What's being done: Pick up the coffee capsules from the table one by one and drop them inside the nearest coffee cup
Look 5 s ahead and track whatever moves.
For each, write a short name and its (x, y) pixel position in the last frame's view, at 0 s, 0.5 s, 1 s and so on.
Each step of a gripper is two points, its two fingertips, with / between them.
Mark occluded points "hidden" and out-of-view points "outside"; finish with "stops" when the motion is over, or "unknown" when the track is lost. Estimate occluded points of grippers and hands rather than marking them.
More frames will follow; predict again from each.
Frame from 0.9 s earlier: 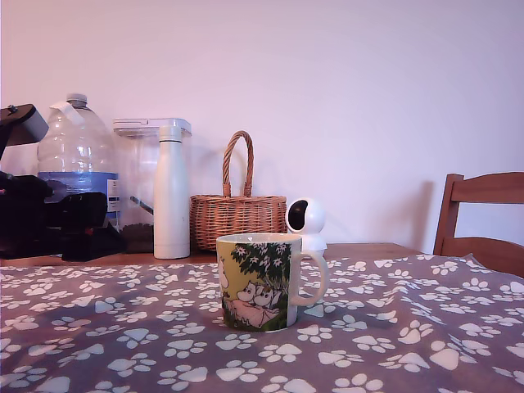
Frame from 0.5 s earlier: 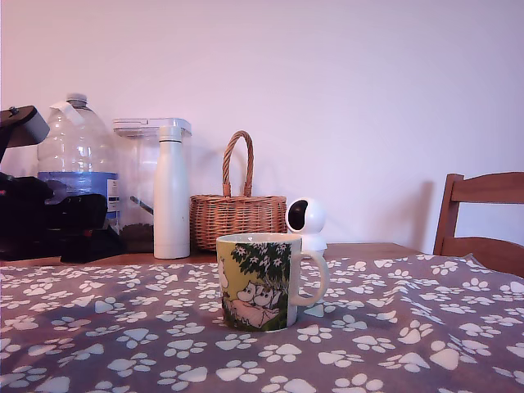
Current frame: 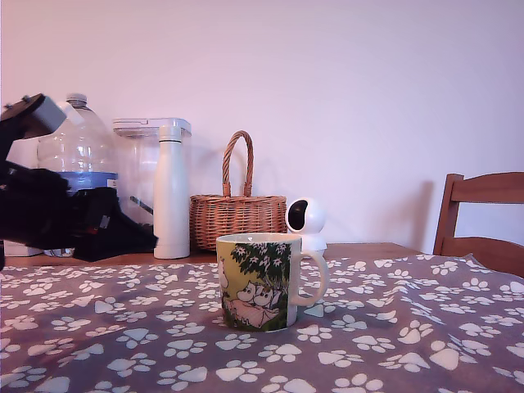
gripper: (123, 237)/(153, 239) (139, 235)/(164, 241) (157, 226)/(174, 232) (181, 238)/(196, 242) (193, 241)/(206, 243) (218, 258)/(230, 261) (229, 258)/(242, 262) (253, 270)/(266, 273) (251, 281)/(265, 284) (250, 284)/(257, 286) (251, 283)/(256, 285)

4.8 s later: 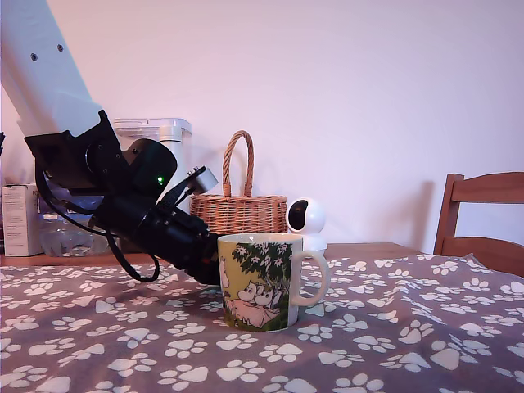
blue coffee capsule: hidden hidden hidden (237, 215) (239, 194) (243, 193) (247, 189) (249, 186) (254, 208) hidden hidden
gripper: (251, 282)/(257, 285) (241, 285)/(247, 286) (236, 252)/(242, 251) (240, 226)/(245, 225) (238, 224)/(244, 225) (241, 211)/(247, 213) (244, 206)/(251, 208) (245, 205)/(251, 208) (248, 231)/(254, 235) (253, 228)/(264, 233) (268, 203)/(273, 202)

